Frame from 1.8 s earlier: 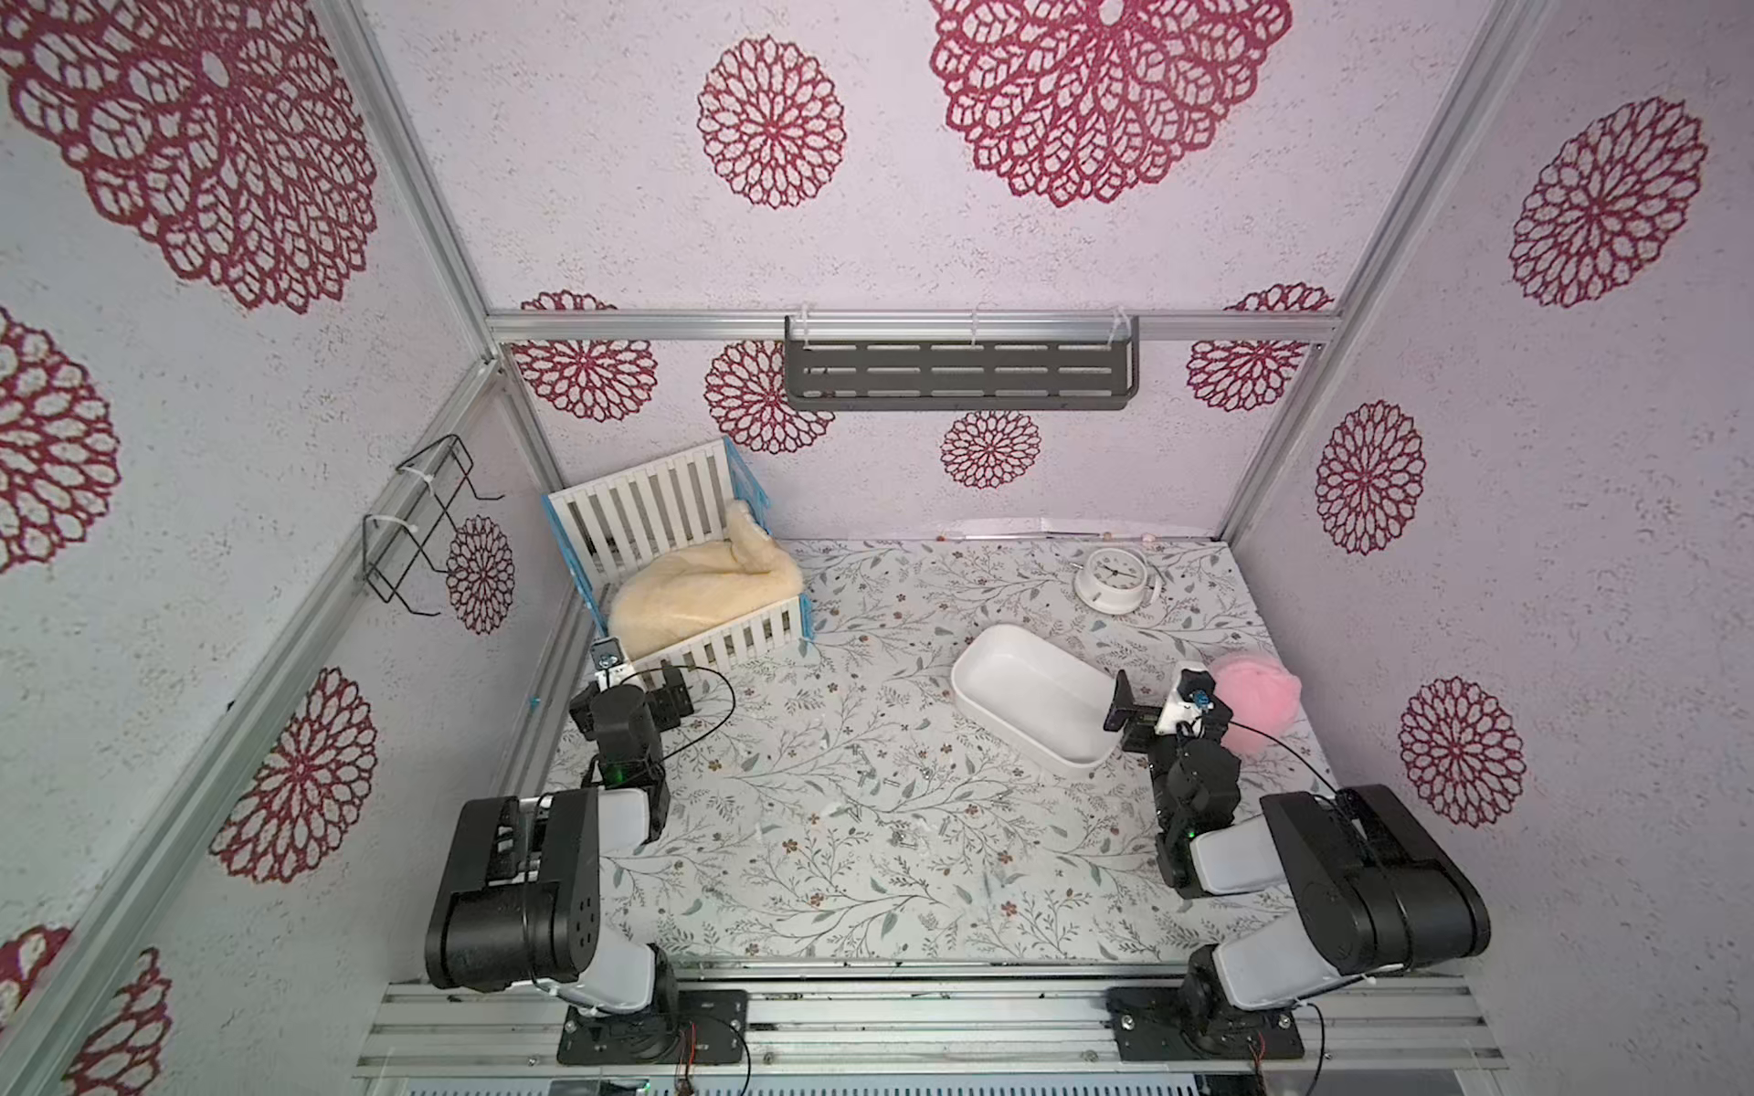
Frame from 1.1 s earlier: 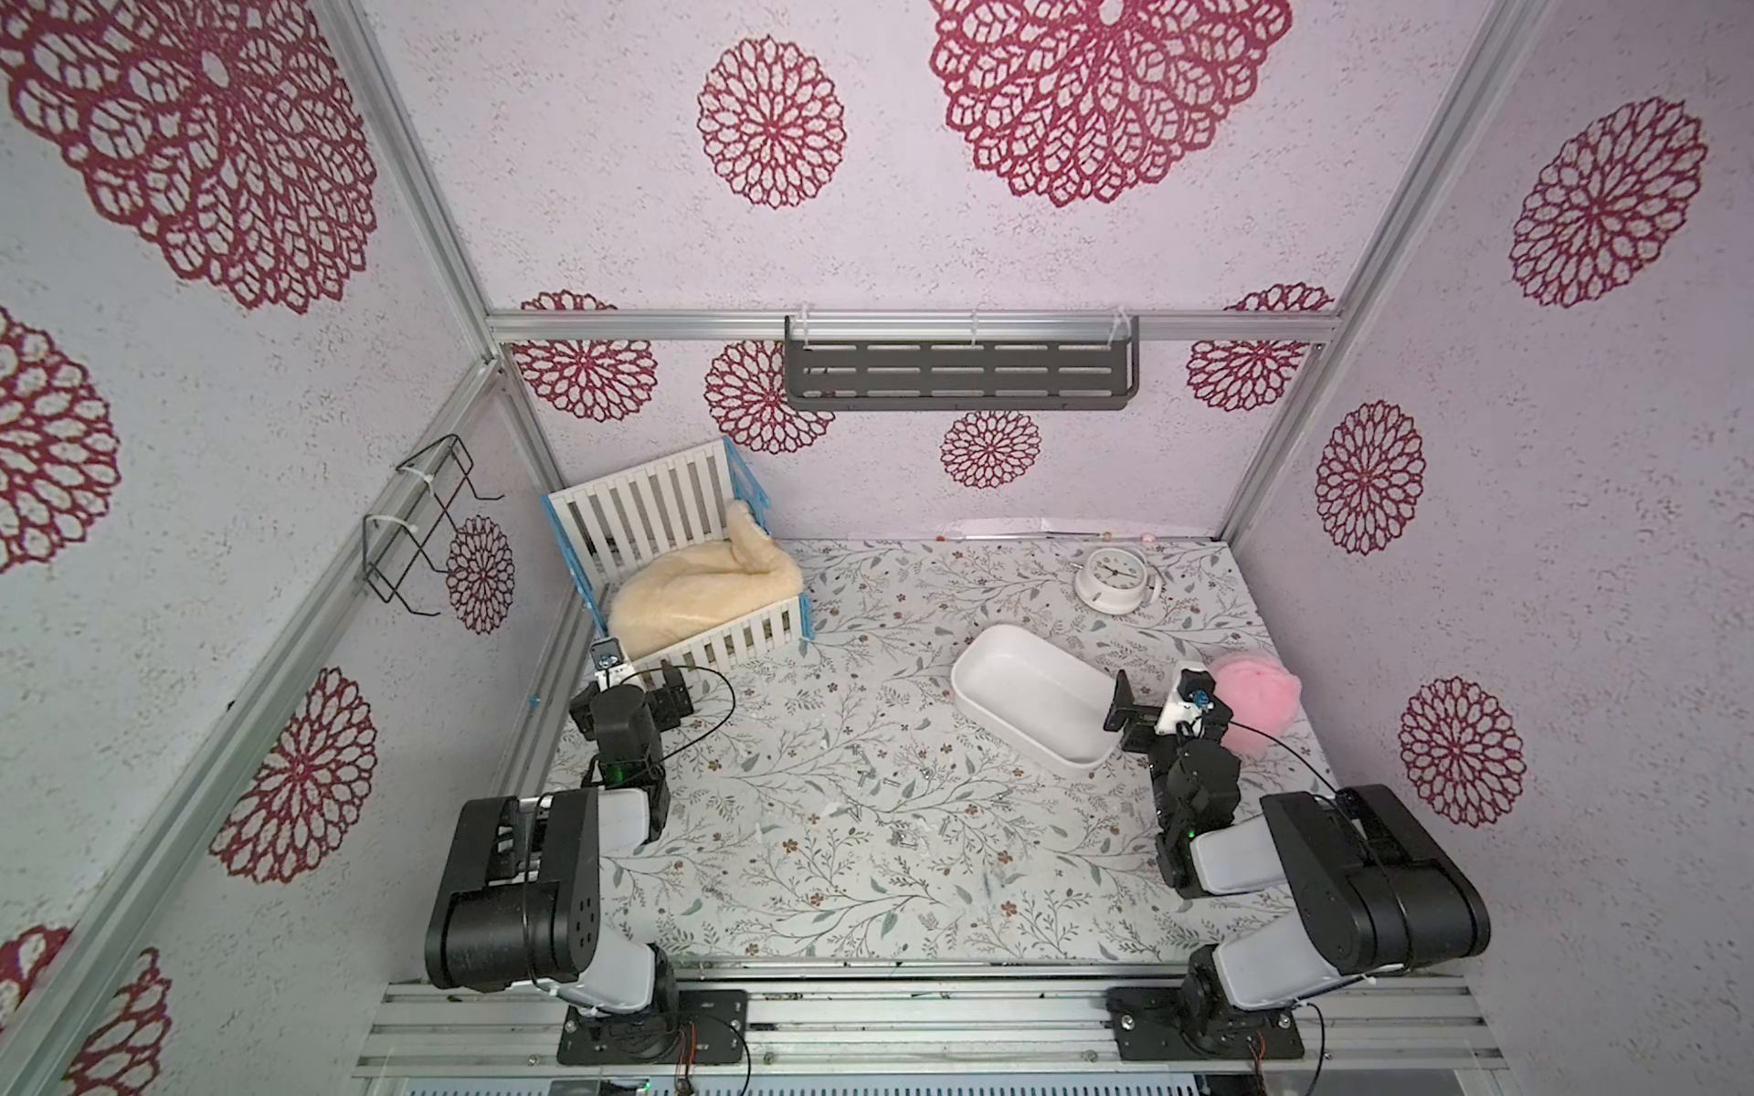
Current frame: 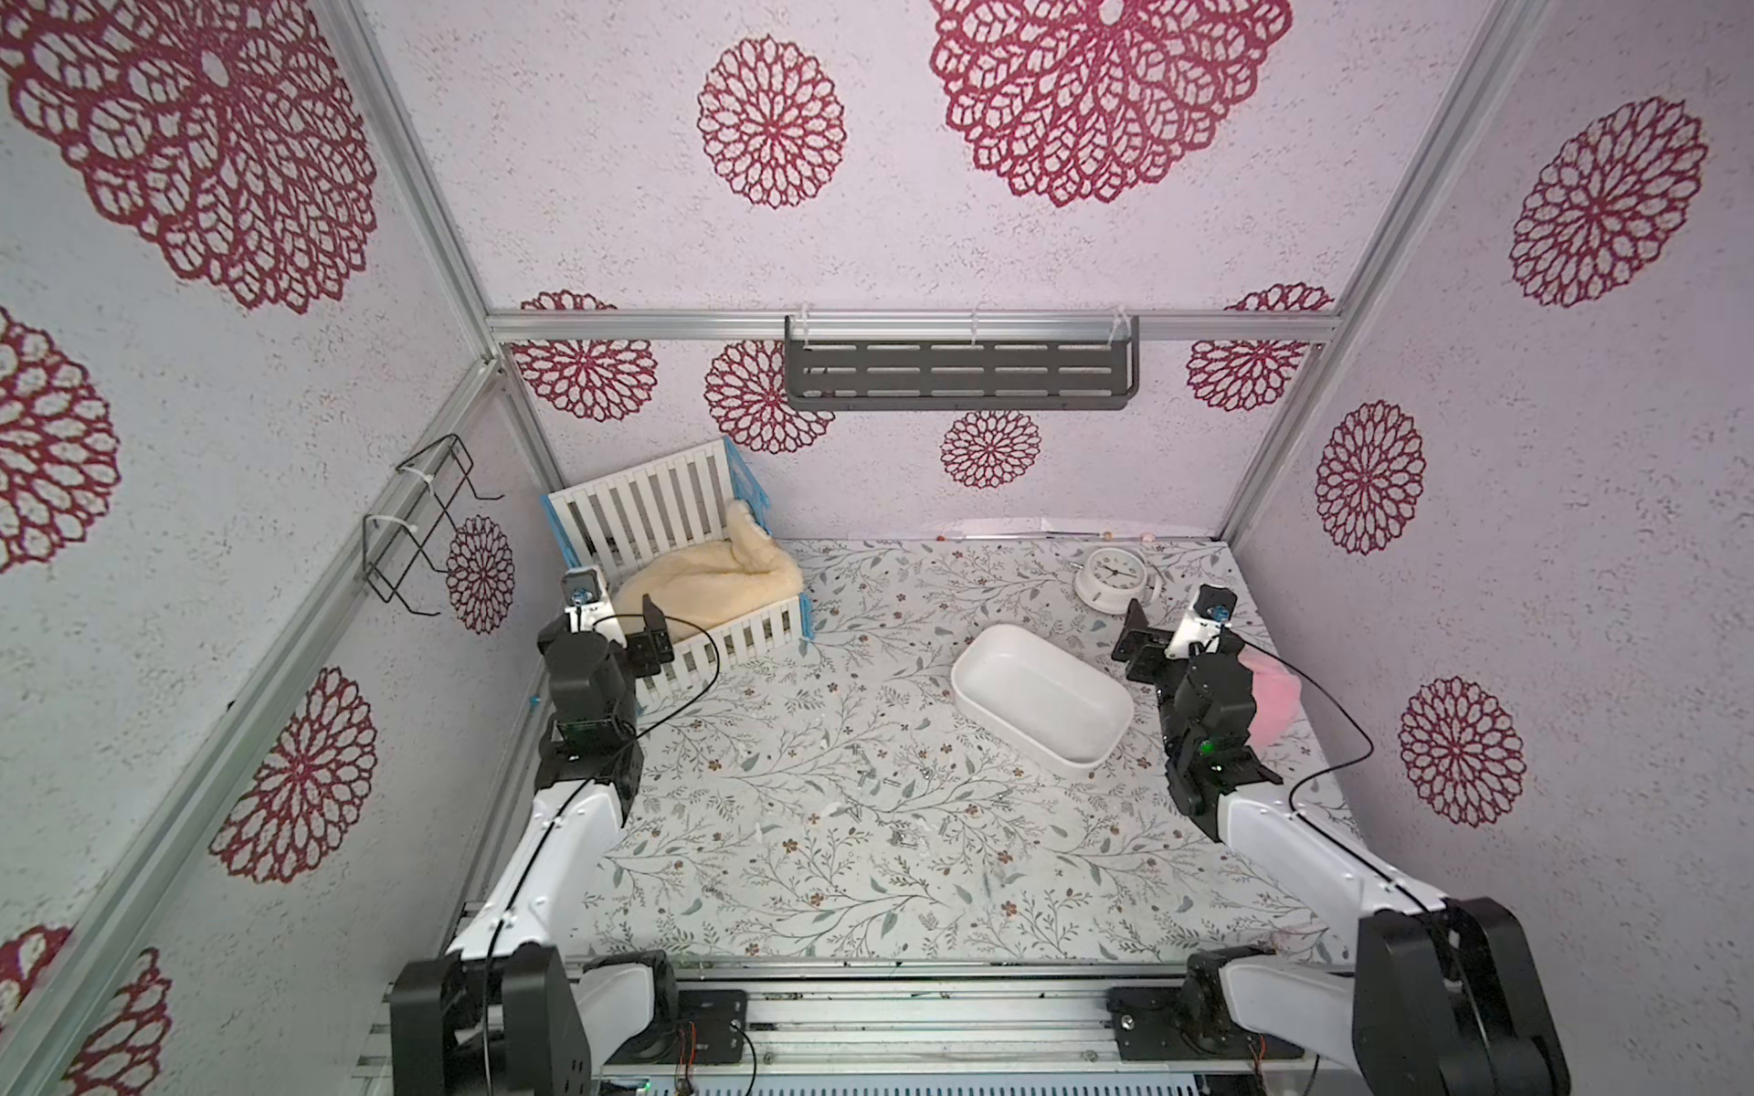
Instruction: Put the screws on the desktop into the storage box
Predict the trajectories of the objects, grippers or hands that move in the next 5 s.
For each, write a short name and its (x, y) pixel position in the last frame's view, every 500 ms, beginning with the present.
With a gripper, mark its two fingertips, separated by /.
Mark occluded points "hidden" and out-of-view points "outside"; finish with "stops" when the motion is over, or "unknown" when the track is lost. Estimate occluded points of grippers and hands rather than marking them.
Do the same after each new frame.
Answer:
white storage box: (1042, 696) (1042, 696) (1042, 696) (1042, 696) (1042, 696) (1042, 696) (1021, 691) (964, 673) (918, 653) stops
left gripper: (556, 608)/(647, 595) (661, 584)/(740, 578) (847, 562)/(907, 562) (897, 603)/(945, 606) (941, 640)/(978, 643) (958, 655)/(983, 652) (945, 657)/(956, 660) (892, 657)/(903, 660) (844, 655)/(855, 657) stops
right gripper: (1132, 597)/(1217, 608) (1063, 630)/(1121, 655) (1061, 685)/(1110, 718) (1064, 696)/(1110, 729) stops

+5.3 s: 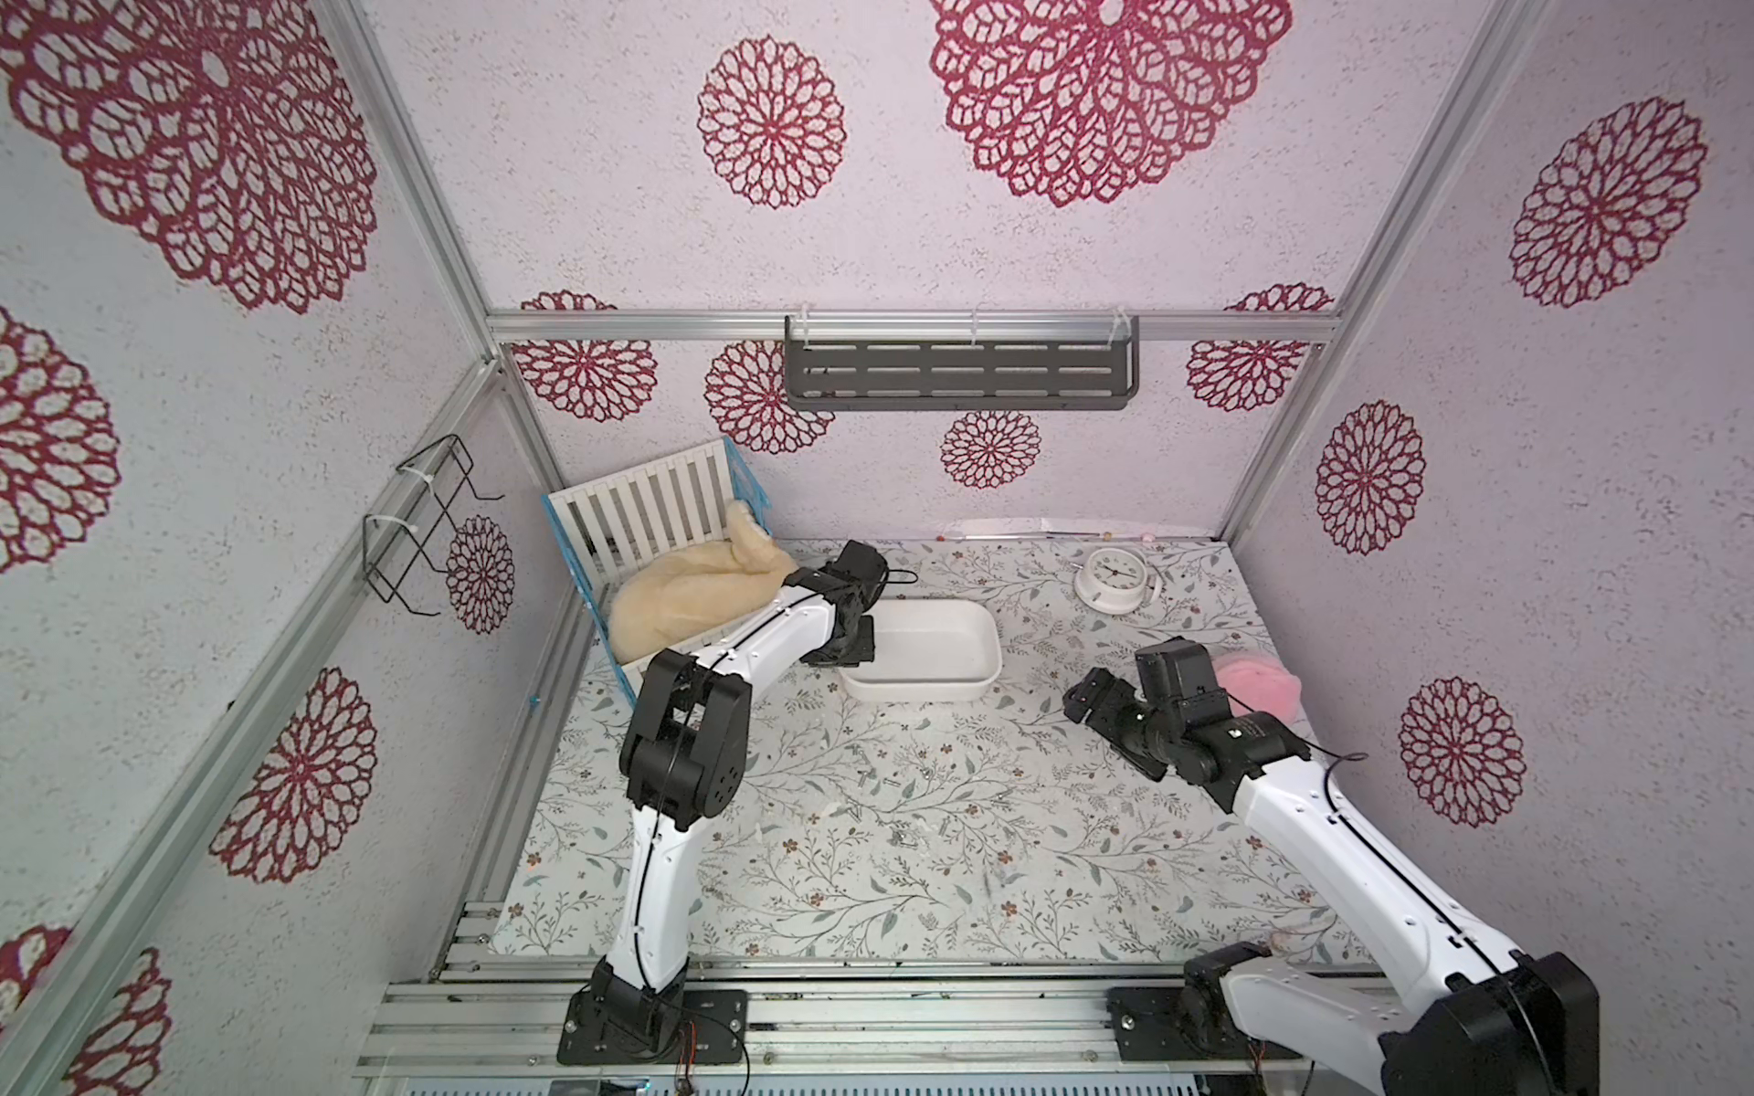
left gripper: (833, 652)/(866, 652) (817, 655)/(858, 655) (770, 712)/(814, 712) (803, 751)/(847, 751) (814, 743)/(855, 743) (821, 738)/(855, 738) (824, 738)/(856, 738) (830, 741)/(858, 741) (834, 743)/(857, 743) (840, 745)/(855, 745) (847, 751)/(855, 751)
right gripper: (1063, 701)/(1107, 734) (1039, 715)/(1080, 748) (1025, 743)/(1063, 773) (1009, 759)/(1047, 784) (1009, 759)/(1047, 784) (1004, 757)/(1040, 779) stops

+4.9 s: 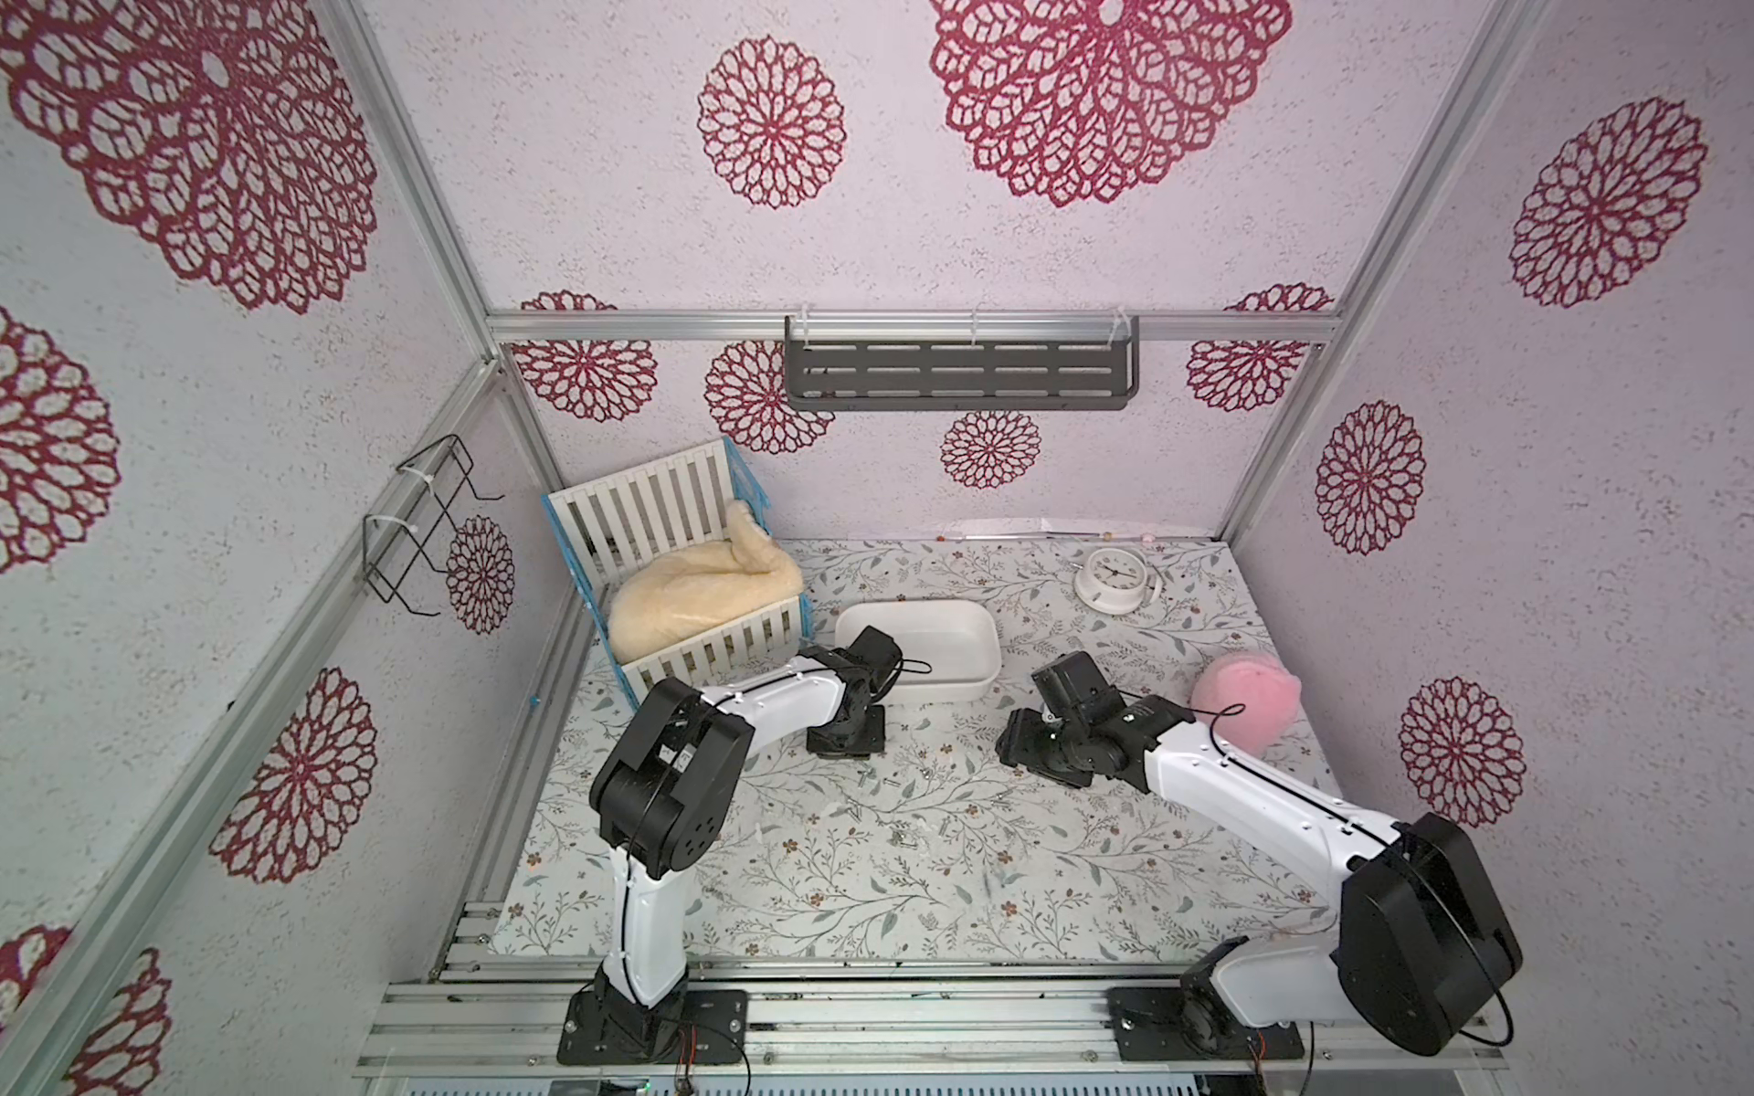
left gripper: (847, 751)/(855, 751) (847, 751)/(855, 751) (839, 737)/(847, 737) (864, 654)/(872, 654) (866, 652)/(874, 652) (866, 663)/(874, 663) (861, 649)/(880, 649) (832, 670)/(854, 669) (799, 716)/(823, 715) (773, 754)/(798, 751) (773, 756)/(798, 753)
right gripper: (997, 748)/(1033, 770) (997, 748)/(1033, 770) (1000, 745)/(1036, 767) (1000, 746)/(1036, 768) (1000, 748)/(1036, 770) (997, 748)/(1033, 770) (997, 748)/(1033, 770) (1003, 766)/(1037, 787) (1009, 788)/(1041, 808) (1013, 807)/(1043, 826) (1009, 813)/(1035, 829)

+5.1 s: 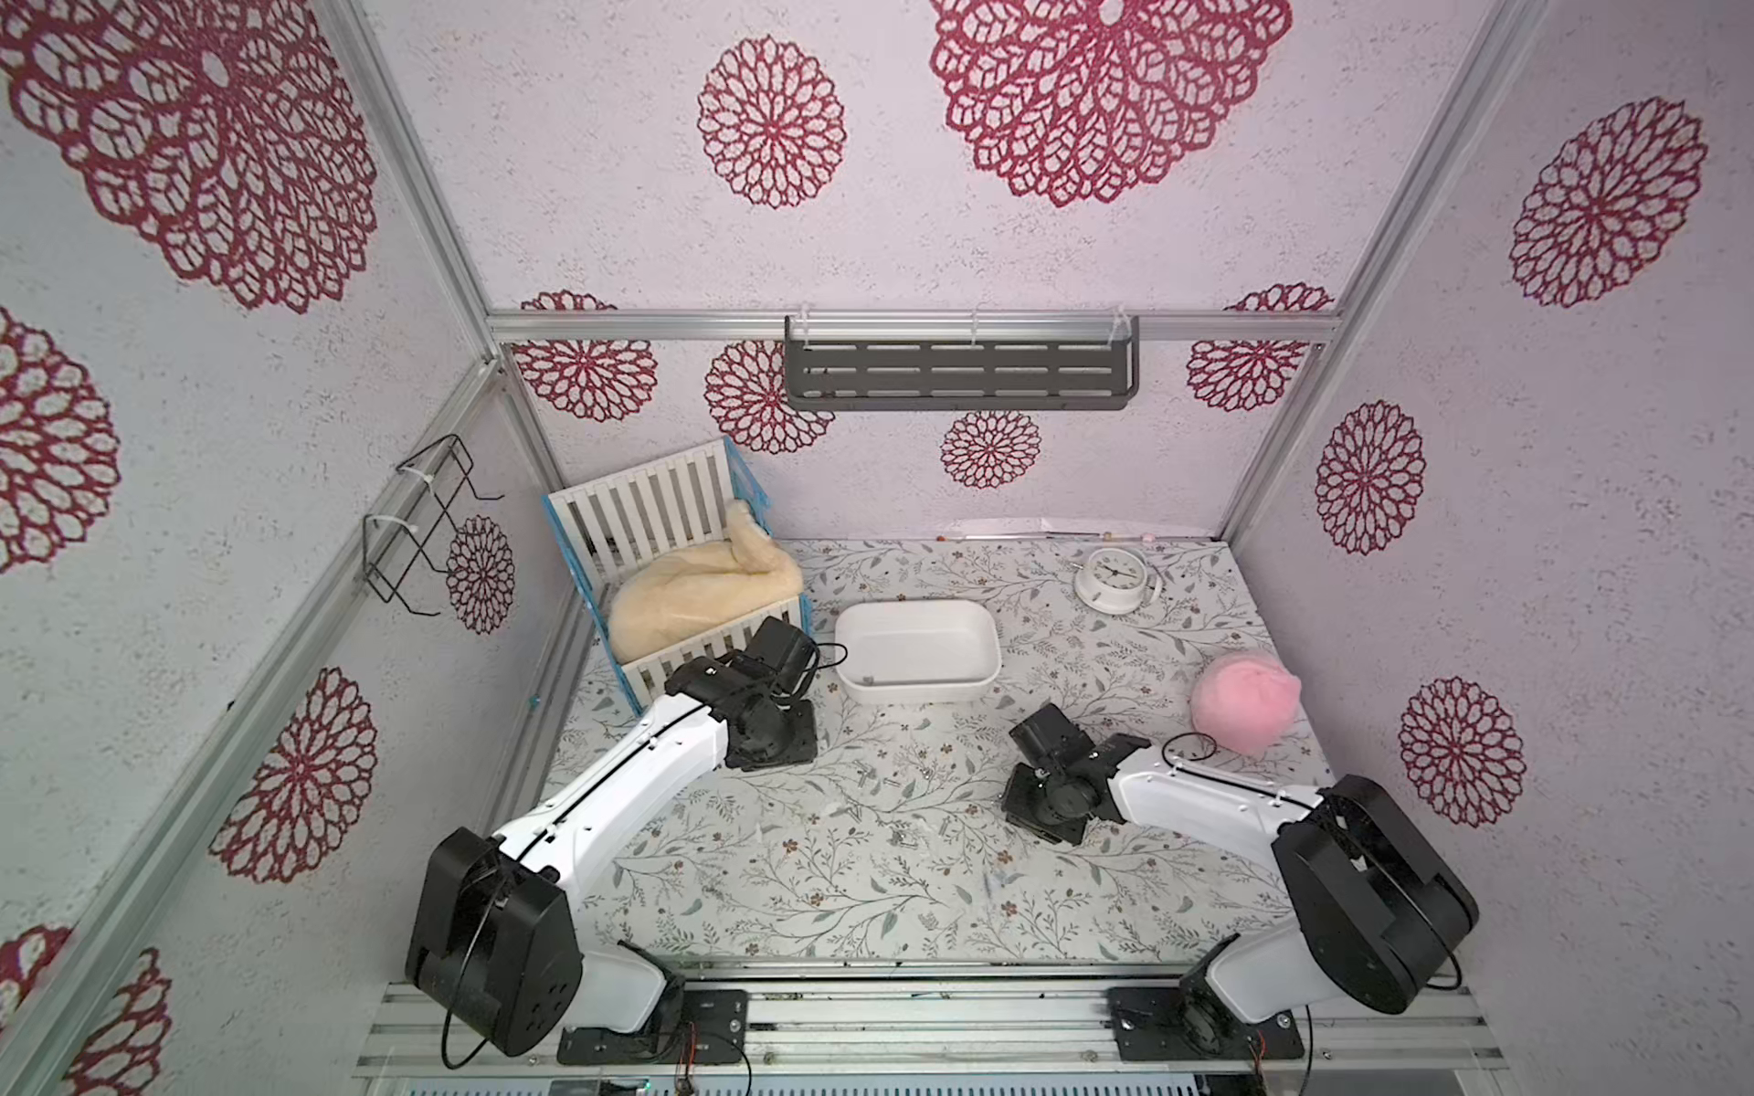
right gripper: (1009, 814)/(1033, 830) (1009, 814)/(1030, 827) (1007, 806)/(1030, 820) (1015, 787)/(1039, 801) (1018, 794)/(1041, 807) (1021, 803)/(1039, 813) (1025, 812)/(1037, 820) (1025, 810)/(1033, 816) (1010, 765)/(1018, 771) (995, 720)/(1004, 726) (1022, 721)/(1033, 729)

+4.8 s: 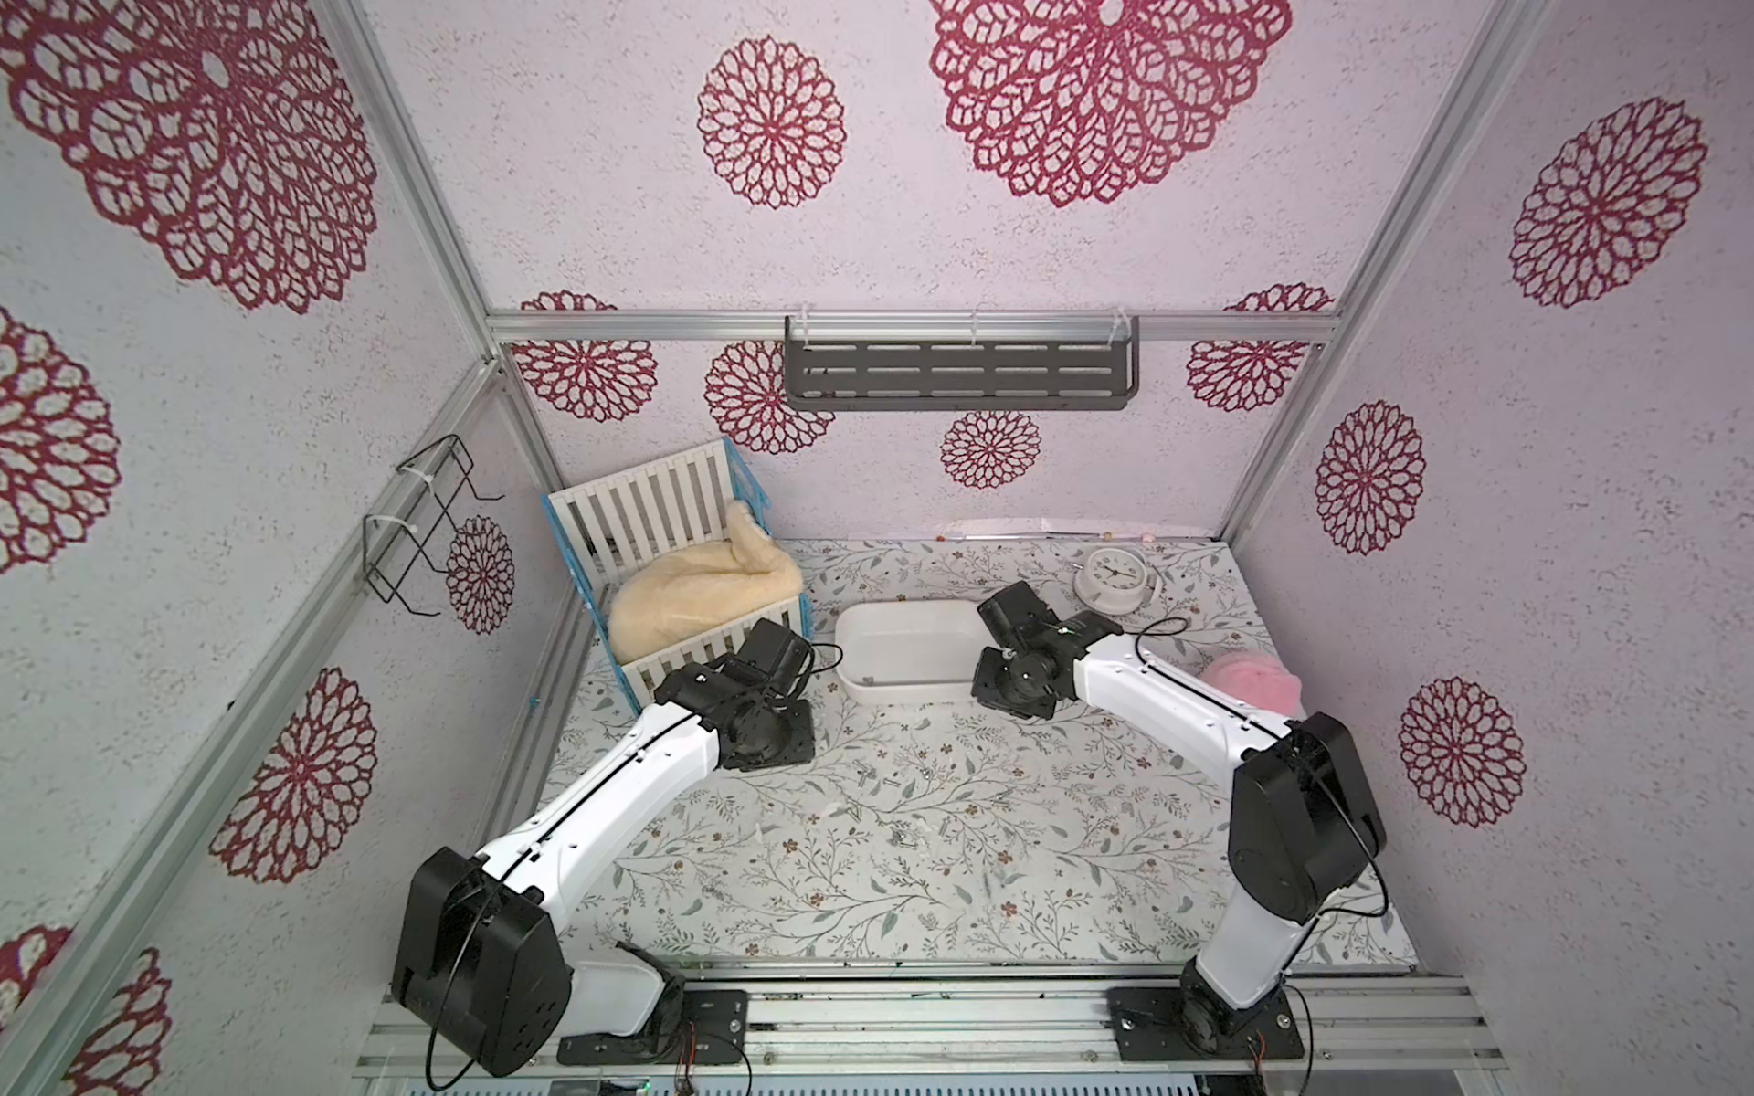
right gripper: (987, 693)/(995, 699) (1075, 763)/(1089, 775) (1154, 822)/(1173, 841) (1188, 827)/(1207, 846) (1224, 809)/(1243, 831) (1251, 810)/(1268, 830) (1273, 814)/(1287, 833) (1281, 814)/(1294, 833) stops

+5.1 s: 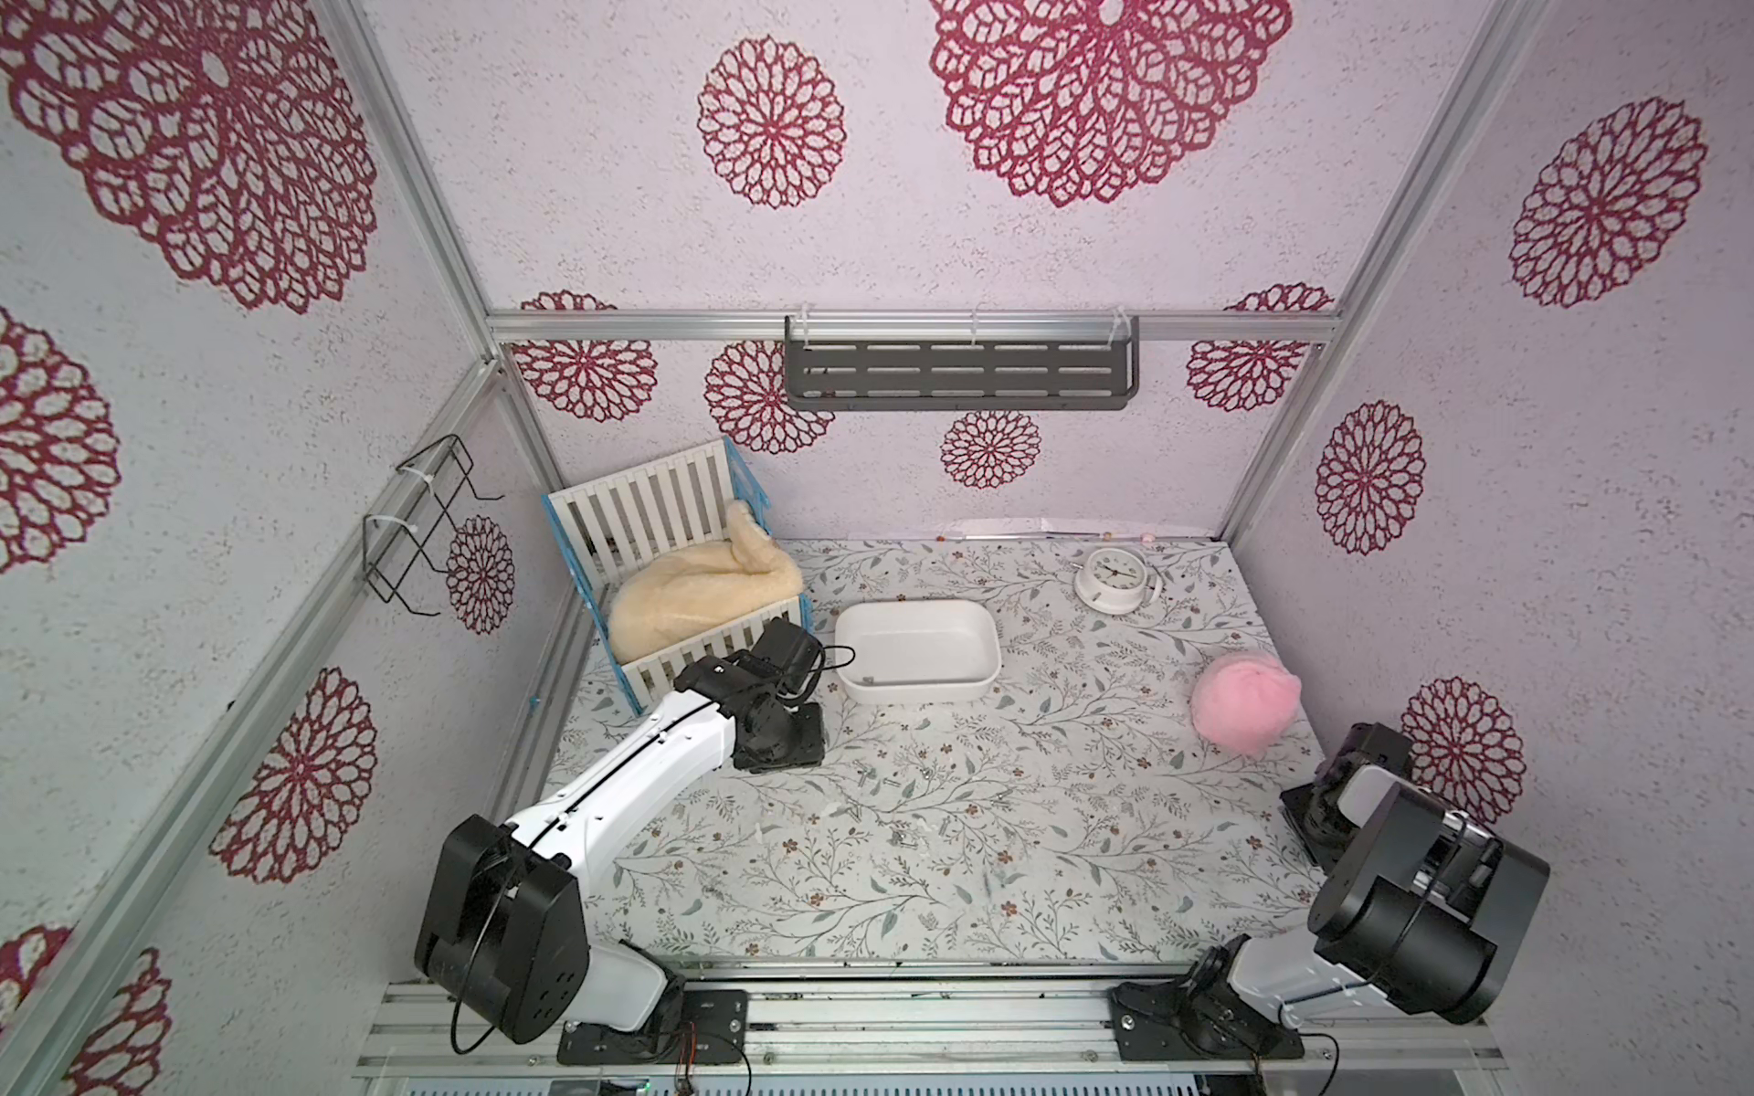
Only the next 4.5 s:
right gripper: (1288, 814)/(1299, 830) (1280, 811)/(1291, 827) (1266, 808)/(1277, 825) (1225, 822)/(1239, 838) (1222, 836)/(1236, 855) (1239, 848)/(1252, 867) (1248, 849)/(1261, 868) stops

